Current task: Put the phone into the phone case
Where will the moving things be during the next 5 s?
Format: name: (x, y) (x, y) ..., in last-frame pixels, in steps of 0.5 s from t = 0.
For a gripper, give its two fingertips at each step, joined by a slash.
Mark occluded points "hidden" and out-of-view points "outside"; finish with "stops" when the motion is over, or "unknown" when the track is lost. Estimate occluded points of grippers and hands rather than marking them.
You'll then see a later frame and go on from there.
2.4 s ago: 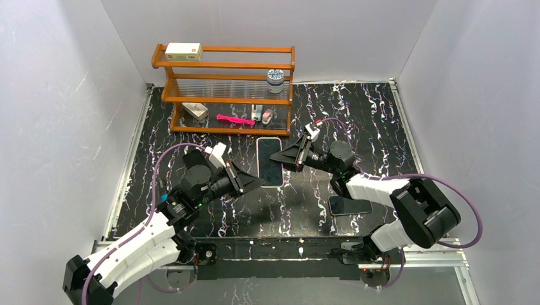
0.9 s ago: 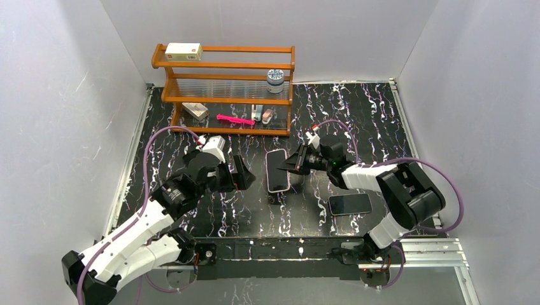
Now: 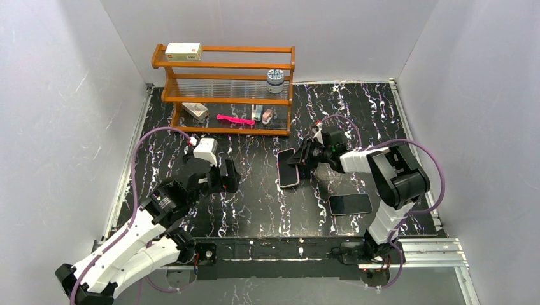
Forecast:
robot's left gripper: (216, 174)/(239, 174) (214, 173)/(238, 173) (213, 173)/(237, 174) (211, 173)/(235, 173) (211, 173)/(235, 173) (211, 173)/(235, 173) (211, 173)/(235, 173) (211, 173)/(235, 173) (206, 179)/(230, 173) (192, 180)/(212, 167) (187, 179)/(203, 166)
robot's right gripper: (288, 161)/(292, 164) (293, 152)/(308, 161) (322, 164)/(338, 182) (342, 187)/(355, 208) (346, 193)/(358, 215) (346, 197)/(357, 219) (346, 193)/(355, 215) (347, 196)/(355, 218) (347, 196)/(354, 215) (343, 194)/(353, 212) (340, 193)/(354, 208)

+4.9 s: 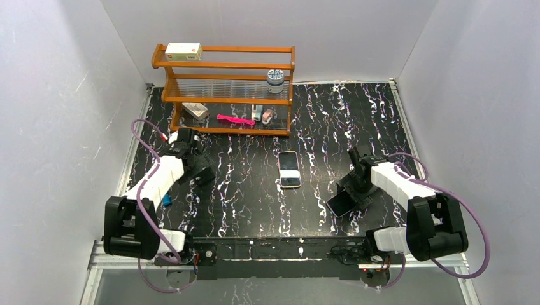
black phone: (348, 200) (347, 199) (345, 199) (341, 196) (335, 193) (329, 190) (308, 183) (274, 183) (249, 183) stops
black phone case: (198, 167) (200, 168) (203, 168) (216, 174) (231, 180) (246, 186) stops
robot's left gripper: (189, 179)/(206, 166) (188, 183)/(199, 173) (197, 177)/(197, 177) (221, 185)/(221, 185) (237, 193)/(237, 193) (235, 190)/(247, 183) (216, 178)/(234, 165) (205, 175)/(223, 162) (191, 178)/(211, 165) stops
robot's right gripper: (340, 193)/(354, 209) (339, 193)/(353, 208) (339, 194)/(353, 208) (332, 187)/(347, 200) (323, 182)/(339, 192) (321, 183)/(337, 192) (300, 177)/(316, 183) (264, 179)/(279, 180) (239, 182)/(253, 180) (236, 186)/(252, 184) (239, 187)/(255, 184)

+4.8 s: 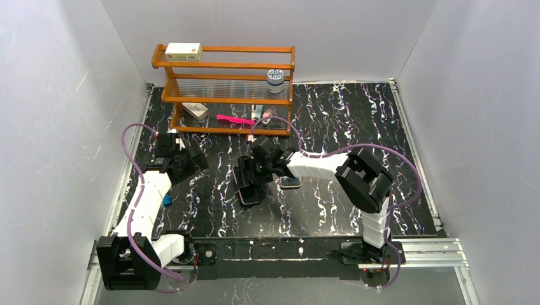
robot's left gripper: (187, 178)/(207, 165) (195, 178)/(213, 166) (206, 182)/(221, 171) (219, 184)/(226, 176) (231, 184)/(236, 180) (234, 187)/(238, 183) (238, 184)/(239, 183) (242, 182)/(243, 181) (240, 188)/(244, 186) (244, 186)/(245, 186) (244, 186)/(245, 186)
robot's right gripper: (238, 186)/(254, 184) (240, 187)/(256, 185) (238, 185)/(257, 183) (250, 178)/(262, 178) (256, 180)/(265, 181) (255, 182)/(262, 183) (256, 183)/(261, 184) (255, 180)/(259, 181) stops

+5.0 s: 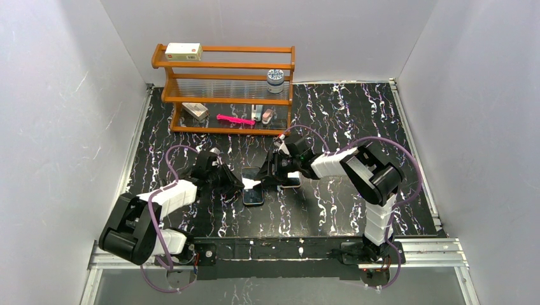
black phone: (252, 186) (251, 185) (249, 185) (250, 185) (253, 182) (255, 174) (258, 169) stops
black phone case: (252, 186) (251, 186) (250, 186) (251, 187) (254, 184) (255, 175) (258, 169) stops
robot's left gripper: (244, 186)/(245, 186) (243, 187)/(243, 186) (242, 187)/(242, 187) (242, 187)/(242, 187) (245, 190)/(245, 189) (237, 171)/(249, 162) (240, 163)/(251, 155) (247, 154)/(249, 148) (247, 152)/(247, 151) (244, 154)/(245, 153) (243, 154)/(245, 148)
robot's right gripper: (254, 179)/(262, 183) (254, 177)/(261, 182) (253, 174)/(258, 180) (252, 175)/(257, 180) (253, 186)/(254, 187) (255, 173)/(257, 174) (259, 169)/(259, 170) (262, 166)/(261, 168) (261, 167)/(260, 169) stops

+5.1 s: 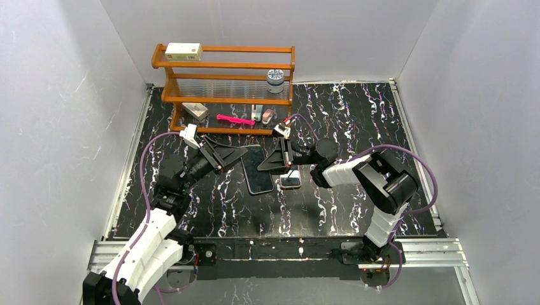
black phone: (257, 169) (256, 170) (255, 171) (254, 171) (254, 169) (253, 167) (253, 166) (254, 161) (256, 160) (256, 161) (255, 156)
black phone case: (257, 169) (256, 170) (255, 171) (254, 171) (254, 169) (253, 167) (253, 166) (254, 161) (256, 160) (256, 161) (255, 156)
robot's left gripper: (243, 154)/(245, 148) (243, 156)/(244, 150) (243, 151)/(243, 151) (240, 156)/(242, 152) (240, 163)/(242, 157) (244, 162)/(244, 162) (242, 162)/(243, 161) (241, 171)/(244, 166) (245, 170)/(245, 169) (246, 173)/(246, 173) (243, 178)/(245, 170)
robot's right gripper: (258, 169)/(257, 170) (257, 168)/(257, 170) (257, 168)/(256, 171) (255, 169)/(255, 170) (255, 165)/(254, 167) (254, 164)/(253, 167) (254, 165)/(253, 167) (255, 159)/(255, 160) (257, 158)/(256, 160) (256, 161)/(256, 163) (255, 153)/(255, 155)

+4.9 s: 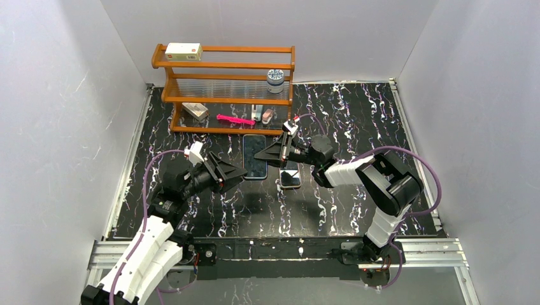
black phone: (255, 157) (254, 154) (255, 156) (256, 158) (256, 166) (255, 169) (252, 169) (248, 167) (249, 165) (250, 162) (250, 160)
black phone case: (255, 157) (254, 154) (255, 156) (256, 158) (256, 166) (255, 169) (252, 169) (248, 167) (249, 165) (250, 162) (250, 160)
robot's left gripper: (242, 178)/(245, 170) (244, 172)/(245, 169) (245, 171)/(245, 171) (239, 174)/(243, 166) (242, 155)/(244, 152) (242, 156)/(243, 156) (241, 156)/(242, 155) (239, 162)/(244, 156) (246, 160)/(246, 160) (245, 155)/(245, 155) (244, 153)/(244, 152)
robot's right gripper: (255, 155)/(255, 157) (255, 152)/(255, 154) (255, 153)/(255, 156) (256, 158)/(256, 159) (257, 165)/(257, 166) (255, 169)/(255, 170) (251, 169)/(251, 170) (248, 167)/(248, 167) (248, 165)/(248, 167) (258, 172)/(258, 176) (260, 174)/(260, 175)

